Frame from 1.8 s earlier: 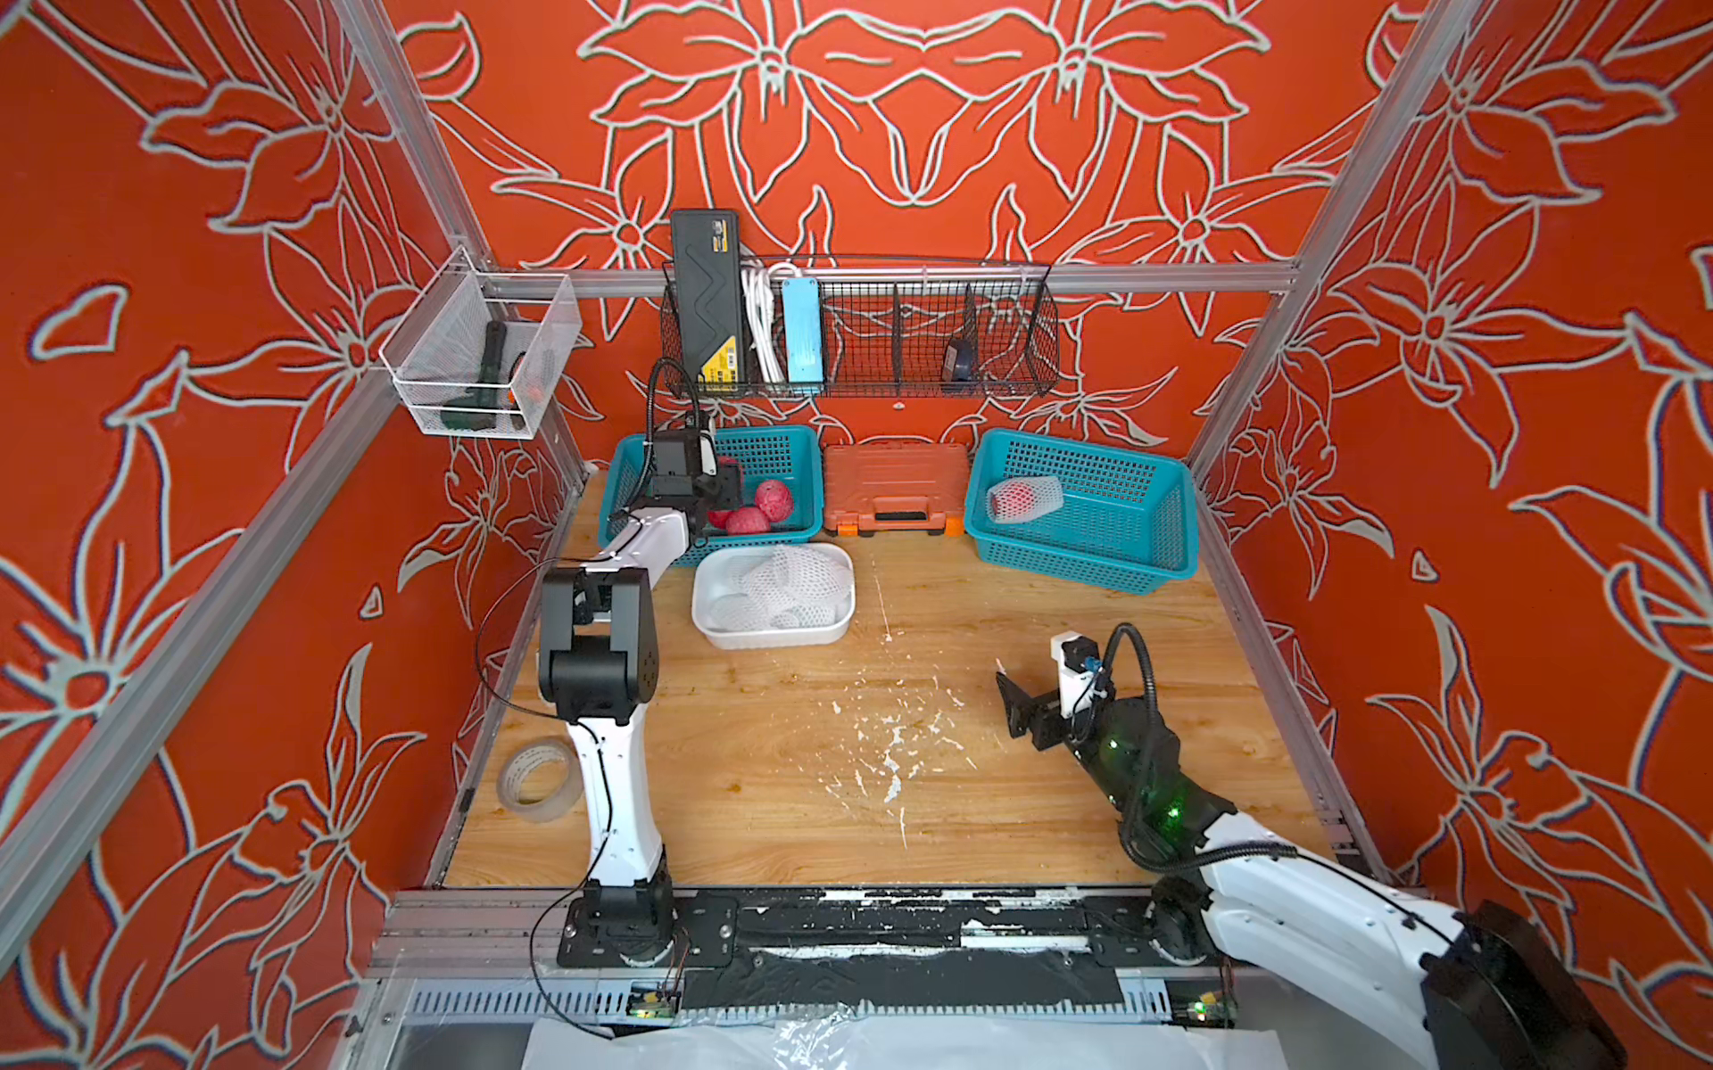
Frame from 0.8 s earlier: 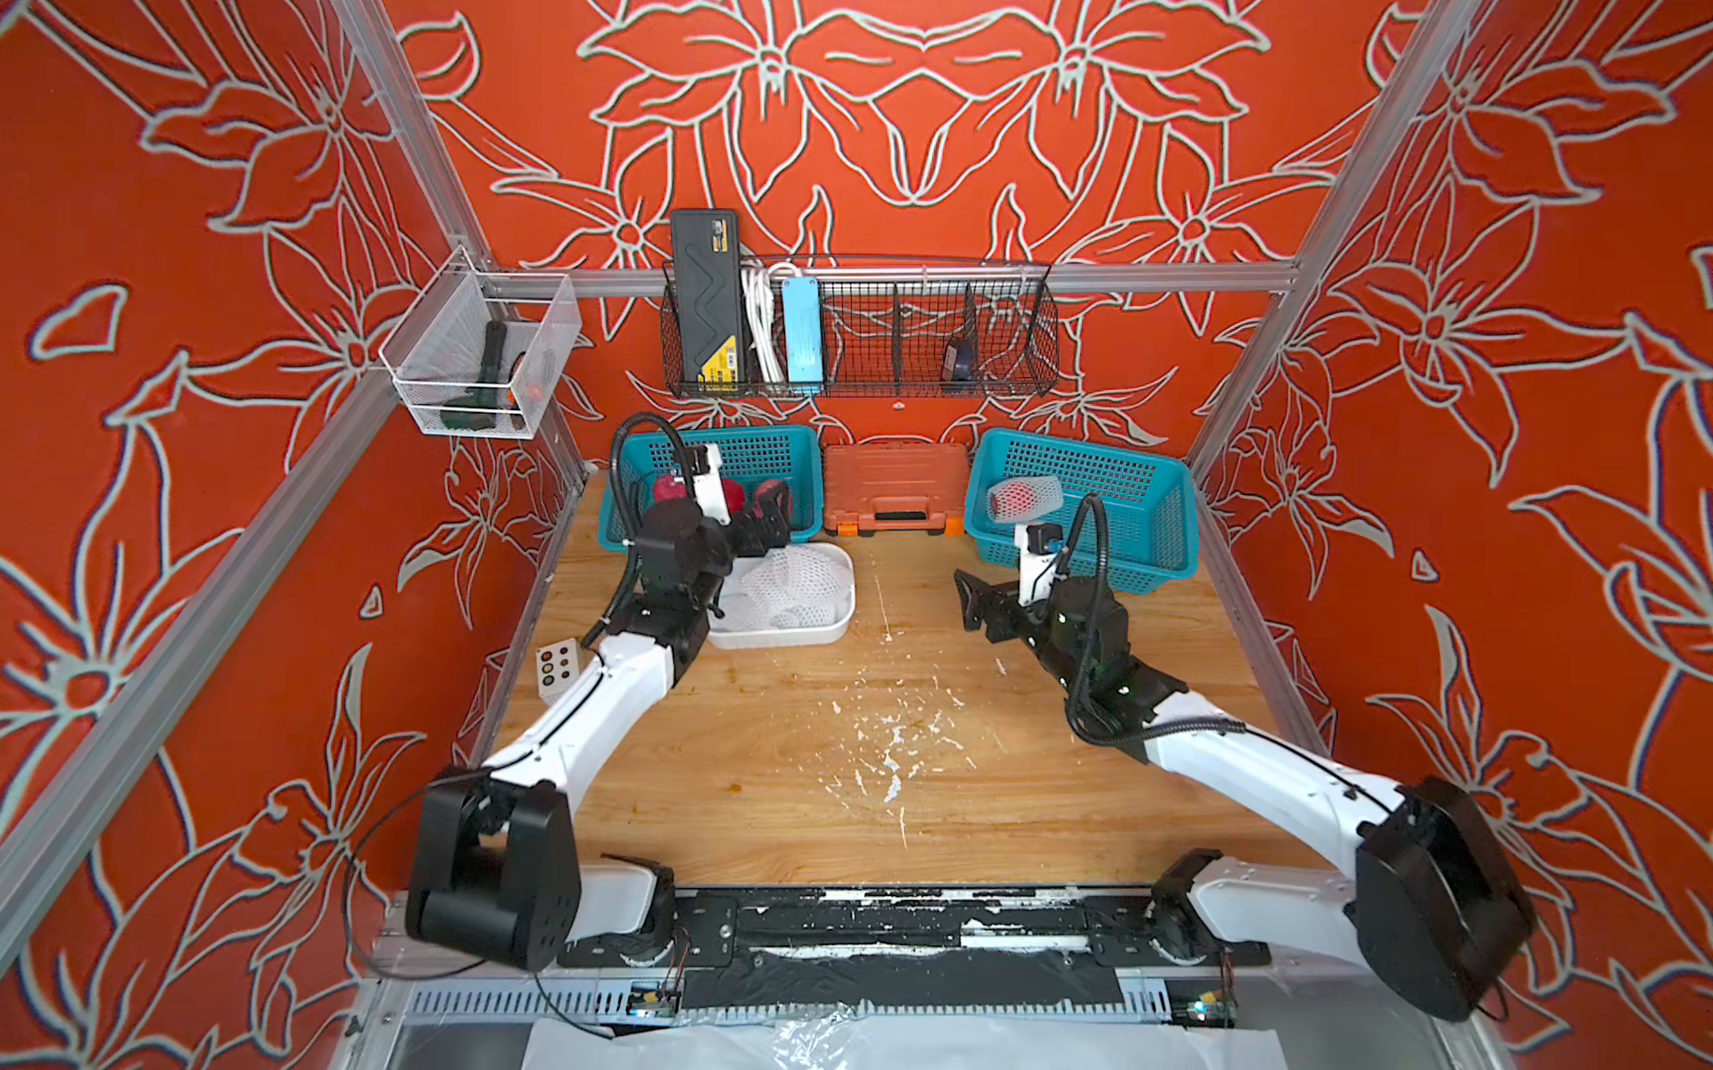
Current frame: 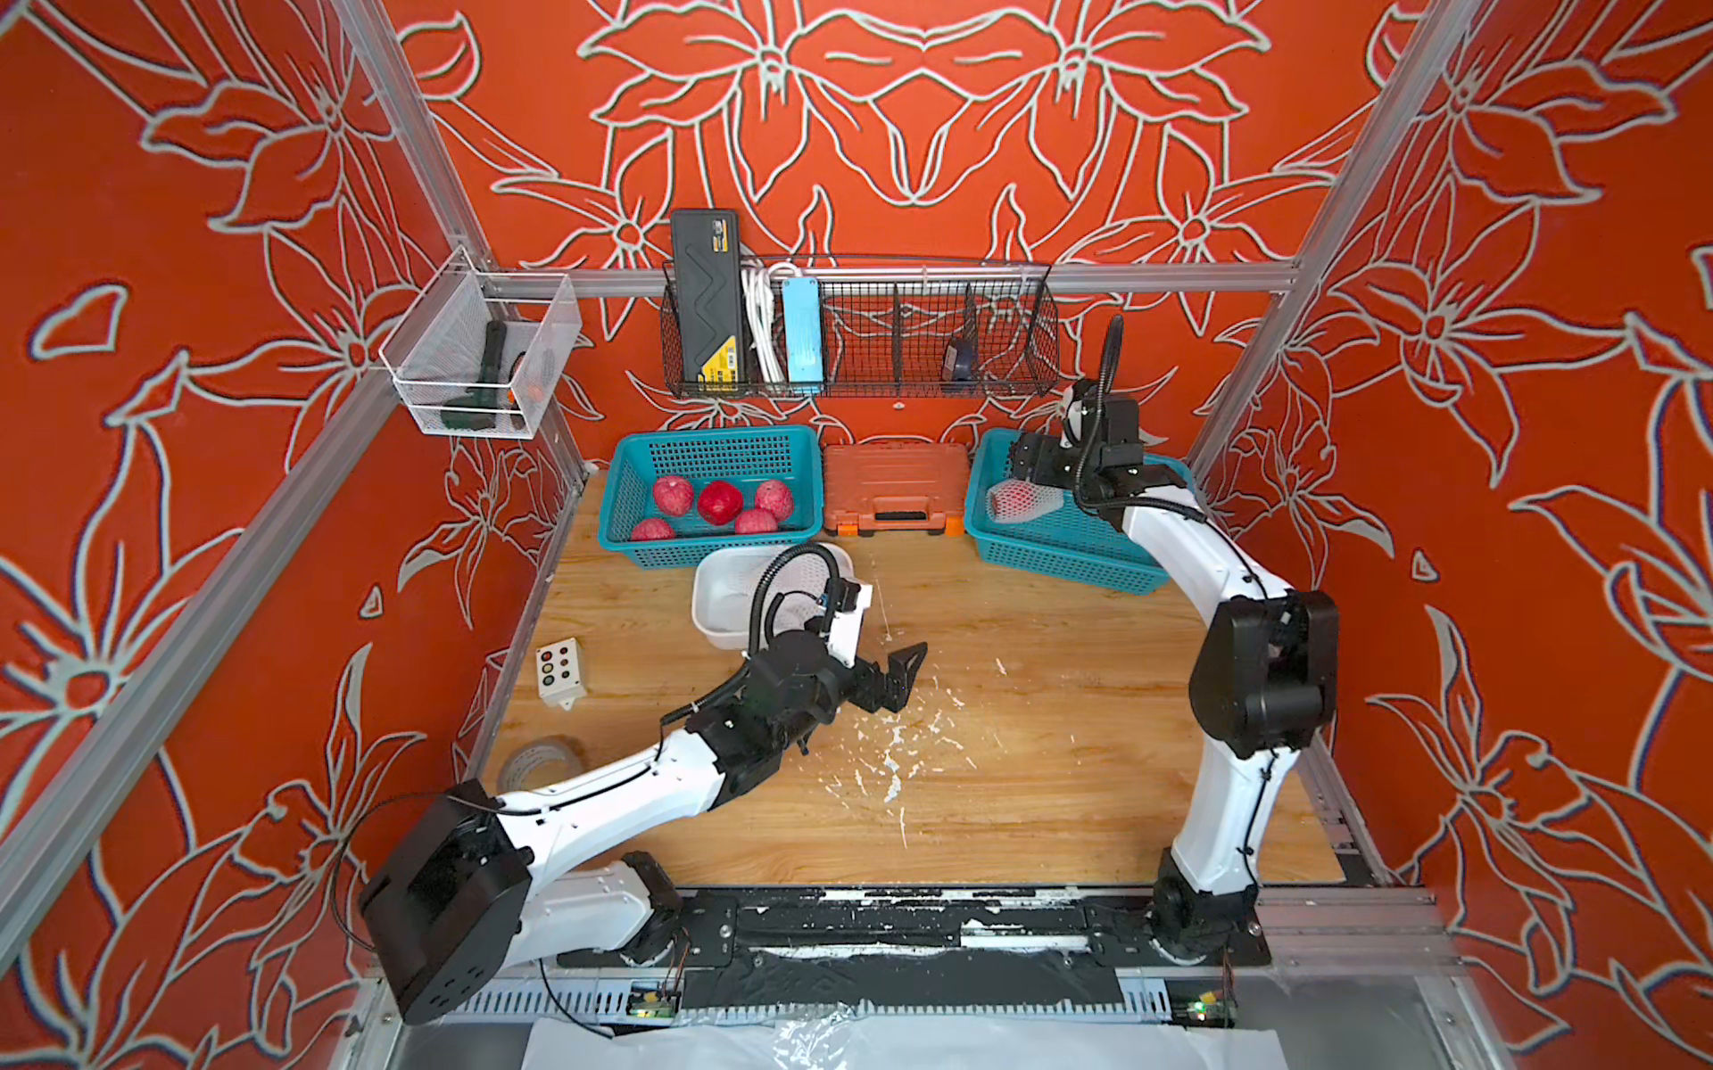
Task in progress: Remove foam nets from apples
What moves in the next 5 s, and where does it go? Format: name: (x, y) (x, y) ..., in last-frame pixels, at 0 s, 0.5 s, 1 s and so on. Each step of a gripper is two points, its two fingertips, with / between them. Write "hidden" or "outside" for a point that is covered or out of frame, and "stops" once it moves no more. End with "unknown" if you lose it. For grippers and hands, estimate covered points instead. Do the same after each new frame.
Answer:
red apple: (1014, 500) (1014, 500) (1014, 500) (1011, 500) (1008, 500) (1007, 499) (1018, 495) (1027, 504) (996, 569) (939, 657) (907, 661)
white foam net: (1025, 498) (1025, 498) (1022, 498) (1018, 498) (1014, 498) (1013, 496) (1023, 493) (1035, 498) (1004, 559) (942, 648) (910, 653)
robot's left gripper: (863, 619)/(923, 646) (867, 637)/(925, 666) (870, 640)/(927, 670) (871, 644)/(927, 674) (873, 650)/(927, 680) (872, 649)/(927, 679) (864, 637)/(921, 668) (838, 631)/(897, 662) (804, 641)/(865, 666) (773, 639)/(834, 654) (779, 642)/(839, 659)
robot's right gripper: (1014, 449)/(1069, 459) (1027, 463)/(1072, 491) (1018, 482)/(1055, 520) (1005, 474)/(1031, 518) (999, 474)/(1020, 513) (1003, 481)/(1019, 510) (1020, 466)/(1033, 491) (1042, 450)/(1056, 474) (973, 550)/(998, 557) (924, 664)/(952, 648) (895, 671)/(925, 649)

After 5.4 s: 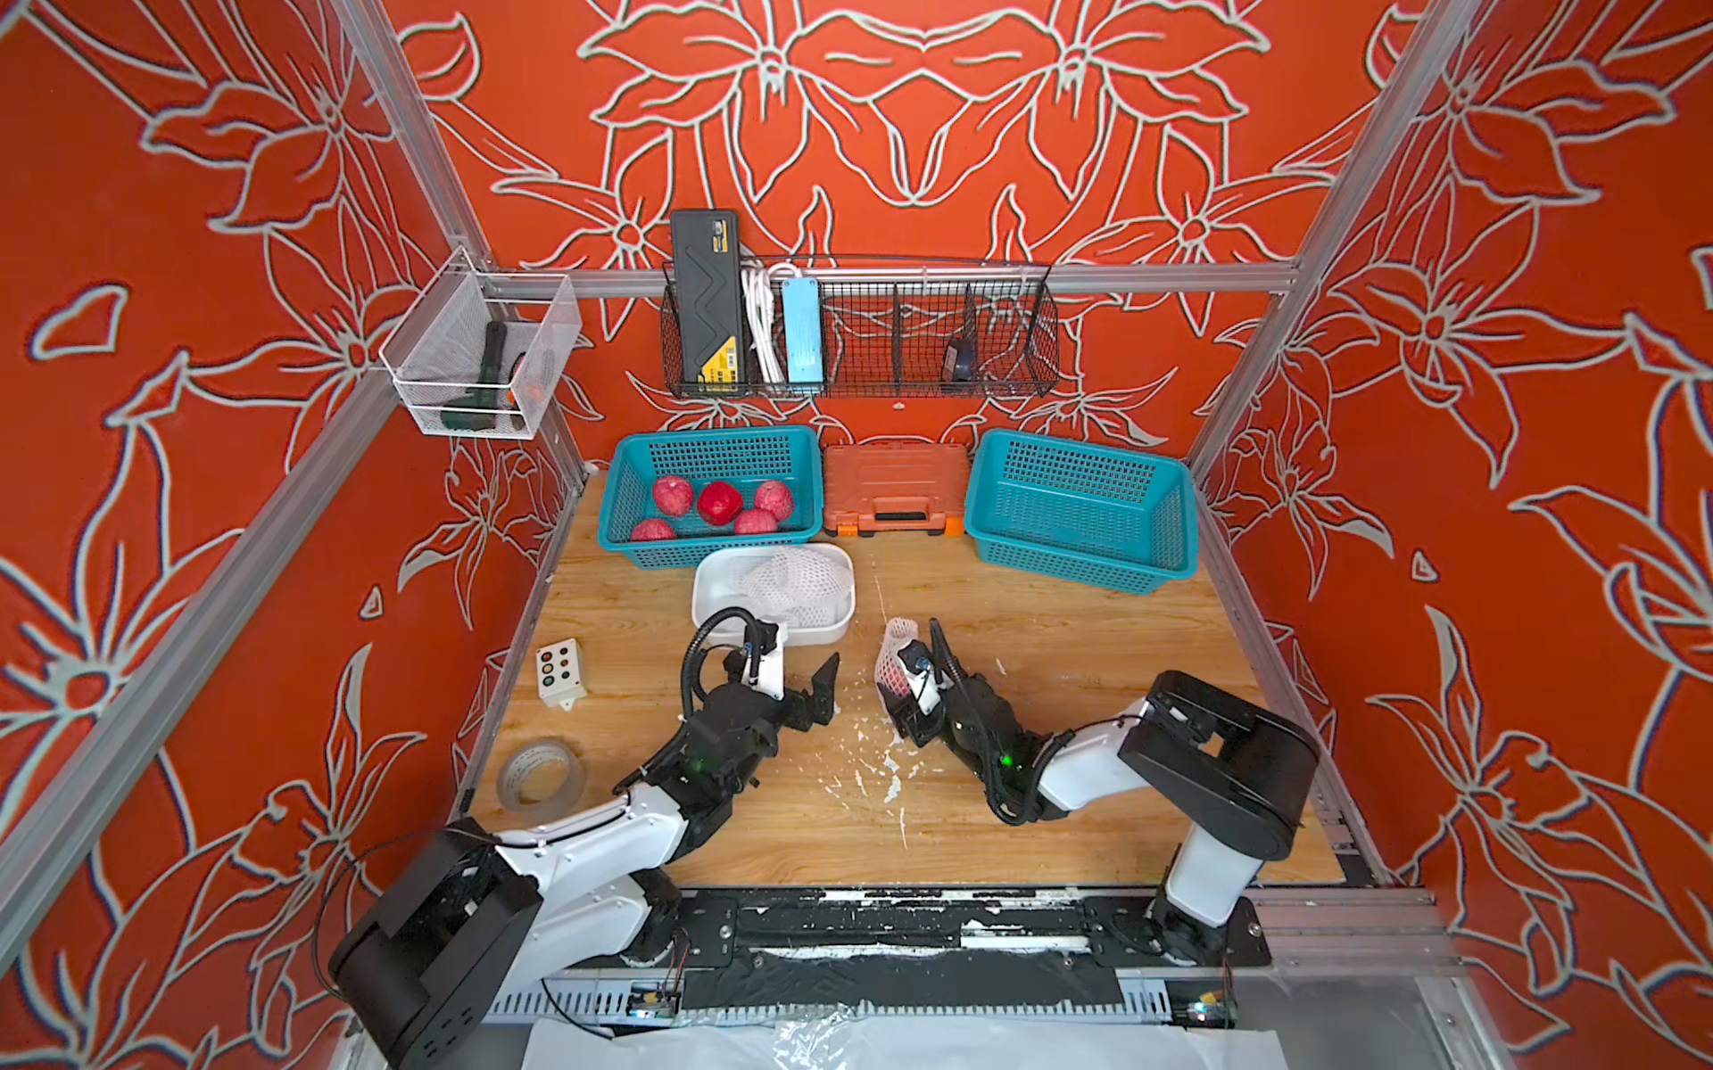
red apple: (897, 669) (910, 733) (915, 786) stops
white foam net: (897, 661) (923, 642) (918, 661) (903, 671) (896, 679) (891, 680) (860, 632) (792, 540) (813, 530) (771, 572) (768, 583)
robot's left gripper: (774, 639)/(836, 655) (802, 640)/(860, 671) (820, 633)/(873, 671) (859, 649)/(896, 704) (877, 656)/(899, 697) (891, 672)/(897, 687) (858, 624)/(869, 635) (750, 529)/(767, 530) (817, 514)/(825, 516) (742, 553)/(751, 552) (732, 571)/(745, 567)
robot's right gripper: (880, 684)/(919, 654) (896, 670)/(951, 626) (906, 681)/(931, 654) (890, 702)/(907, 671) (886, 712)/(899, 678) (881, 712)/(905, 663) (909, 687)/(954, 633) (942, 661)/(1002, 628) stops

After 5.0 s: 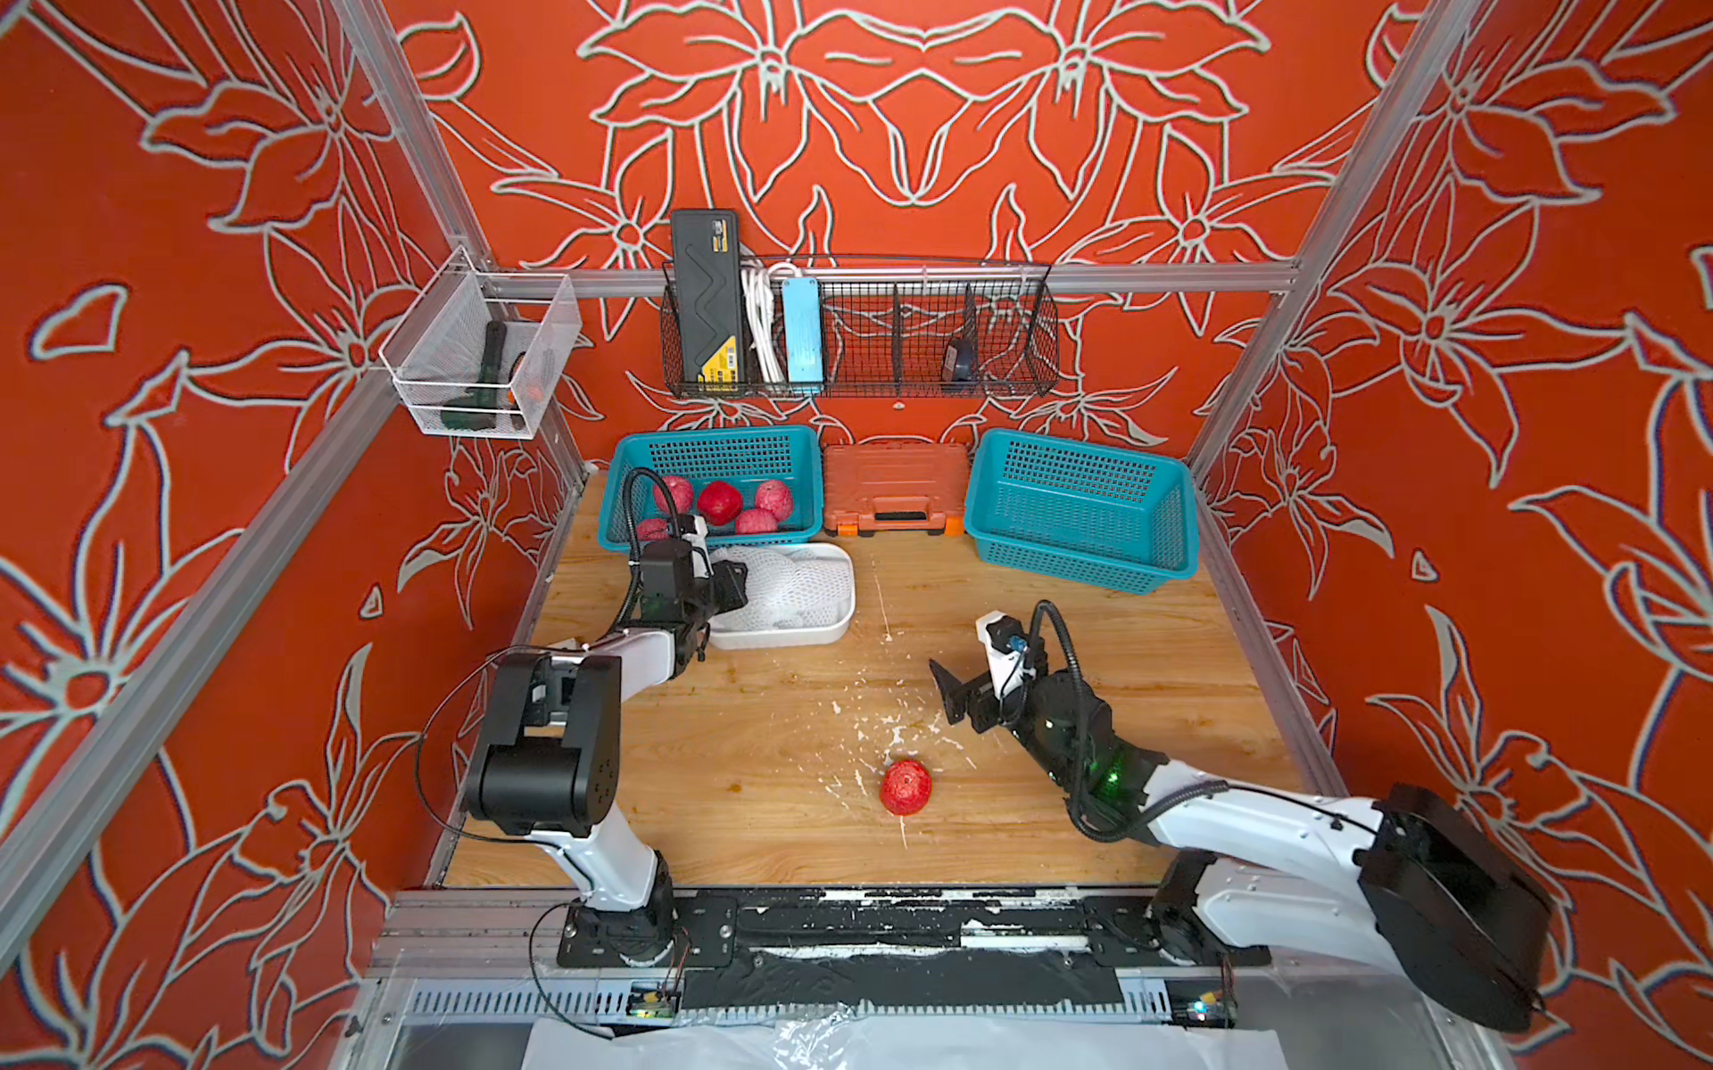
robot's left gripper: (732, 571)/(745, 567) (729, 581)/(751, 574) (715, 567)/(749, 555) (694, 560)/(738, 543) (720, 542)/(762, 534) (741, 583)/(784, 579) (735, 584)/(775, 575) (734, 565)/(781, 556) (727, 544)/(777, 533) (825, 599)/(884, 624) (877, 727)/(922, 782)
robot's right gripper: (933, 660)/(993, 629) (929, 660)/(989, 629) (929, 660)/(989, 630) (928, 661)/(986, 631) (926, 662)/(985, 632) (926, 662)/(985, 631) (926, 662)/(985, 631) (926, 662)/(985, 632) (928, 659)/(988, 628) (952, 660)/(1013, 628) (1001, 748)/(1050, 706)

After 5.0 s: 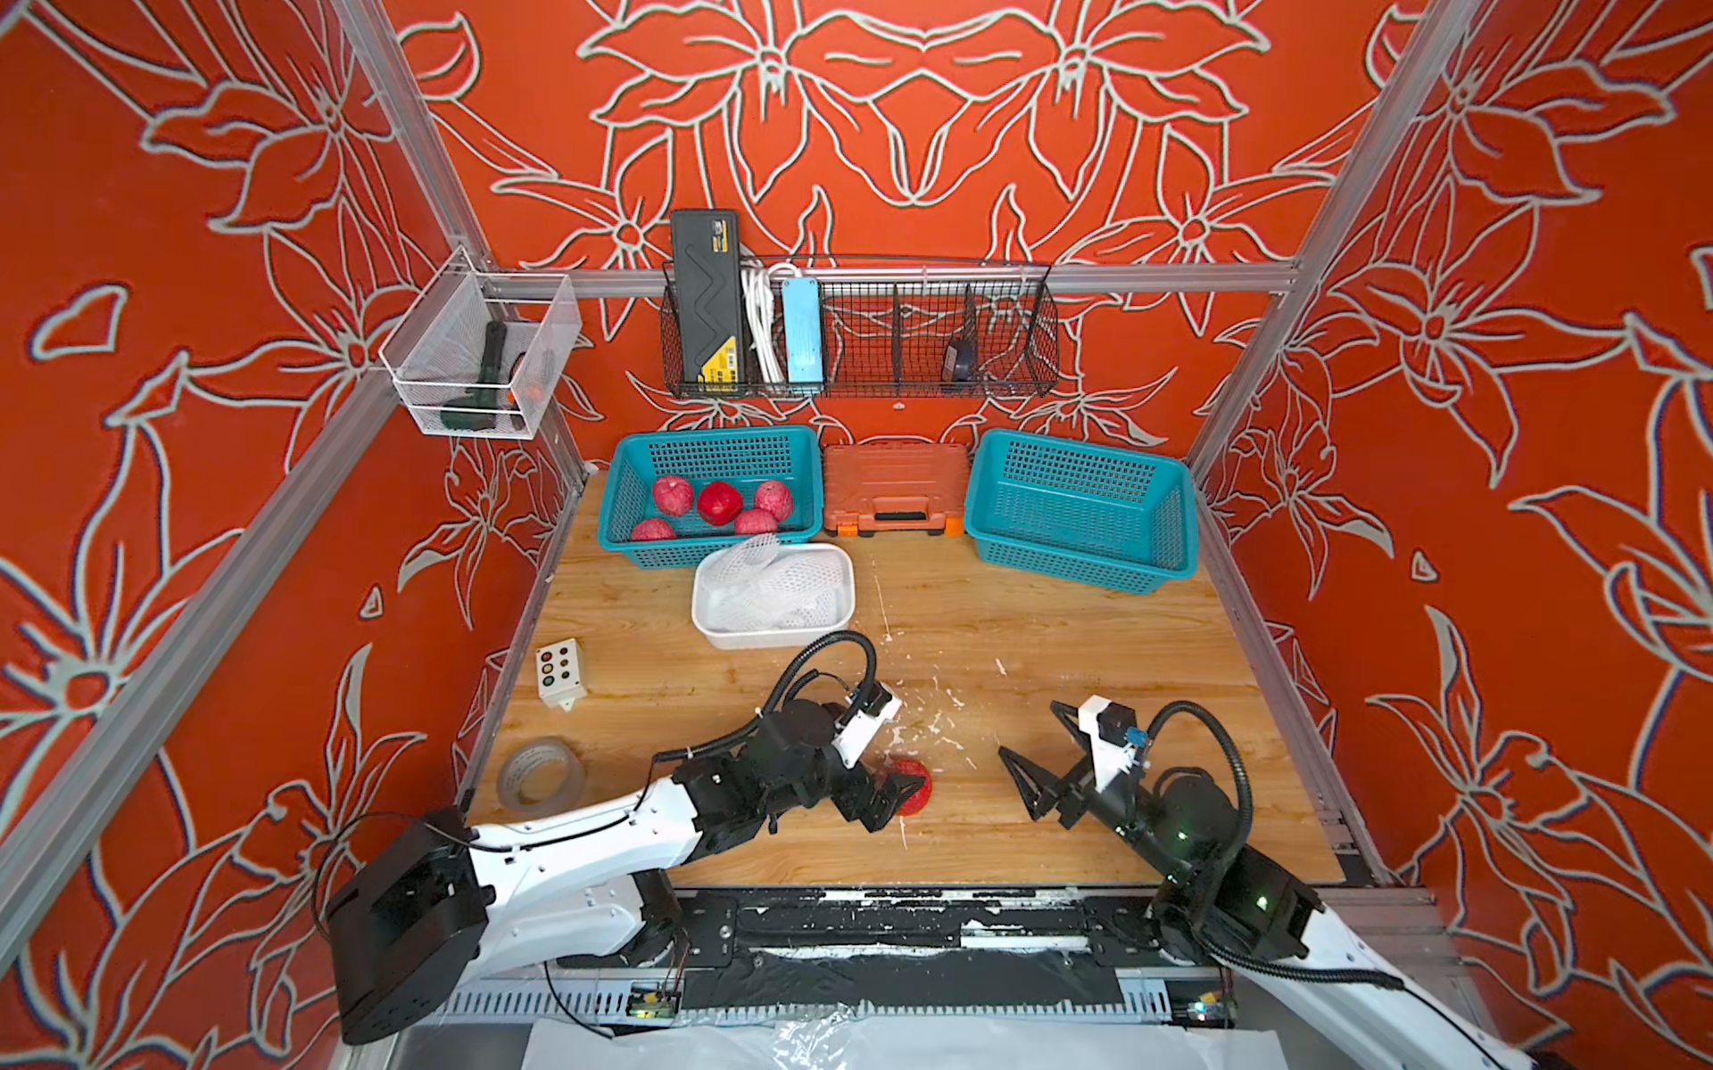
red apple: (905, 786) (905, 786) (905, 784) (899, 729) (853, 543) (731, 491) hidden hidden (693, 530) stops
robot's left gripper: (877, 727)/(922, 782) (892, 752)/(933, 810) (897, 763)/(926, 804) (896, 734)/(920, 762) (837, 496)/(868, 509) (697, 476)/(727, 476) (687, 480)/(718, 479) (690, 494)/(734, 492) (672, 496)/(731, 491) (701, 630)/(768, 628) (651, 663)/(721, 651)
robot's right gripper: (1001, 747)/(1050, 706) (970, 781)/(1011, 733) (975, 776)/(1012, 723) (981, 770)/(1021, 718) (933, 657)/(987, 622) (908, 660)/(955, 617) (907, 671)/(952, 627) (909, 671)/(956, 628) (927, 653)/(980, 617) (1056, 607)/(1132, 608) (1101, 626)/(1178, 633)

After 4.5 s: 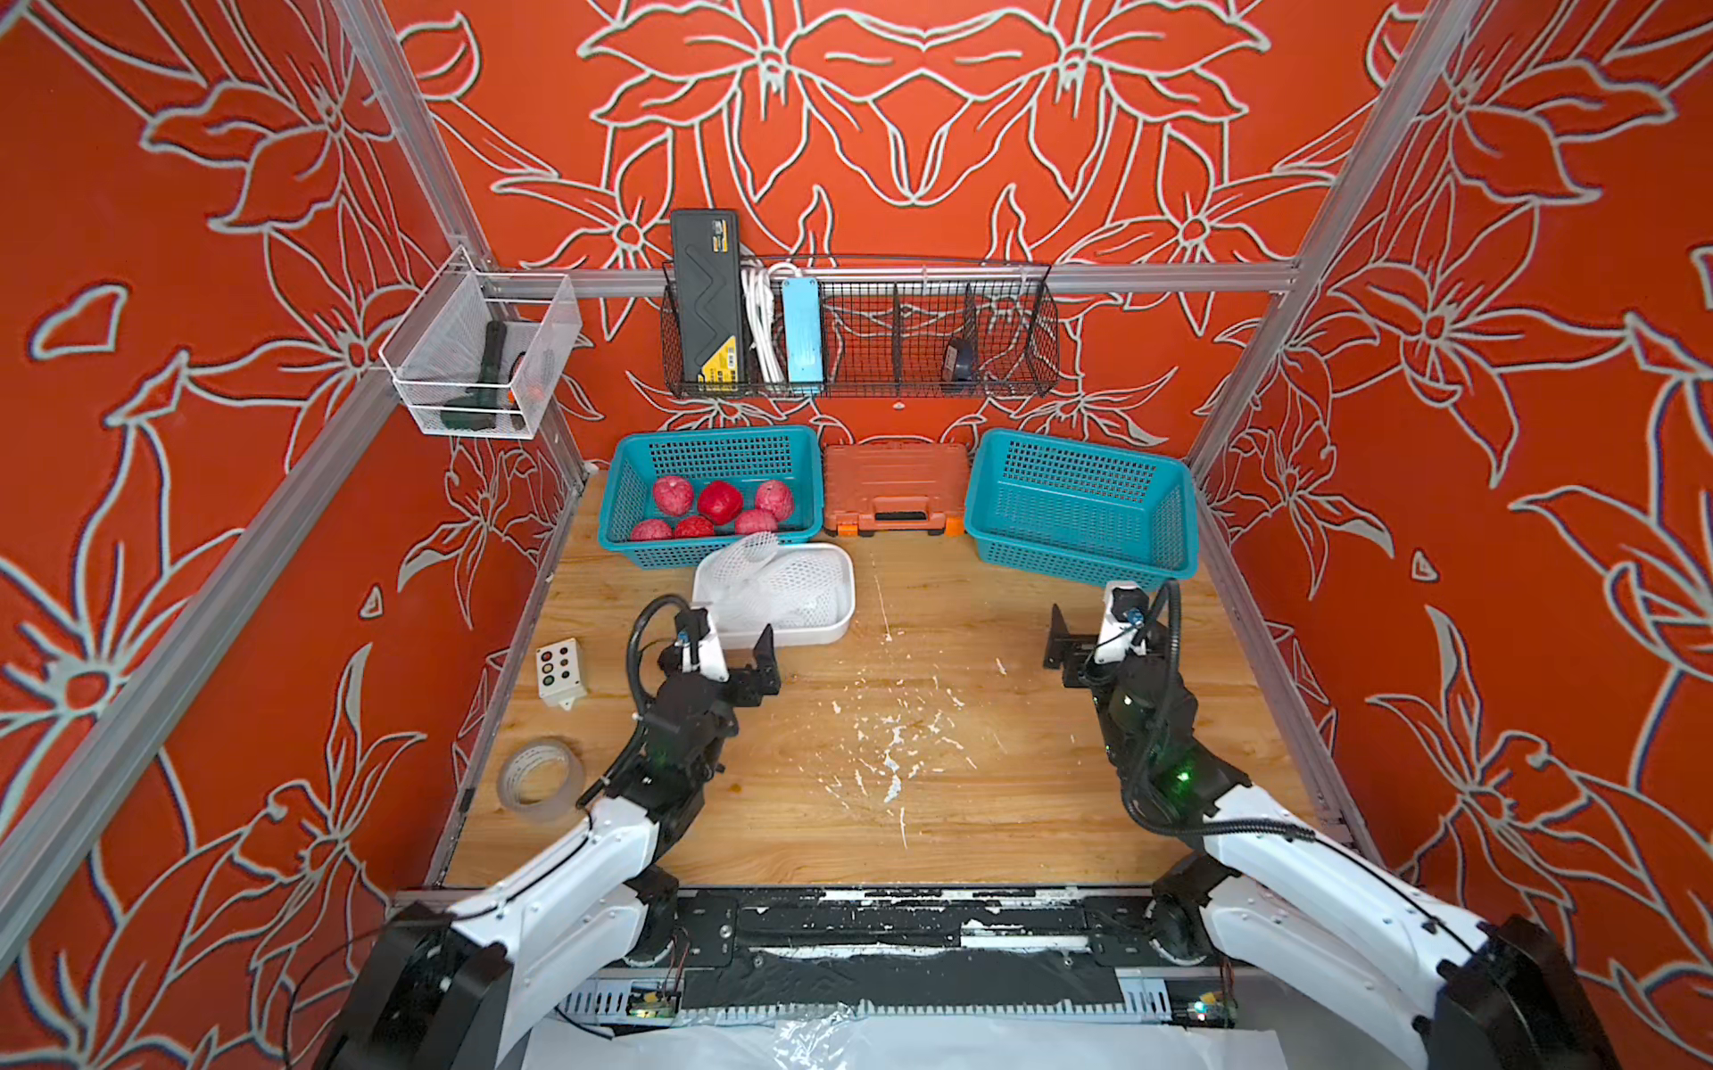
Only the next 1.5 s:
robot's left gripper: (701, 630)/(768, 628) (651, 663)/(721, 651) (645, 644)/(712, 630) (660, 644)/(726, 638)
robot's right gripper: (1056, 607)/(1132, 608) (1101, 626)/(1178, 633) stops

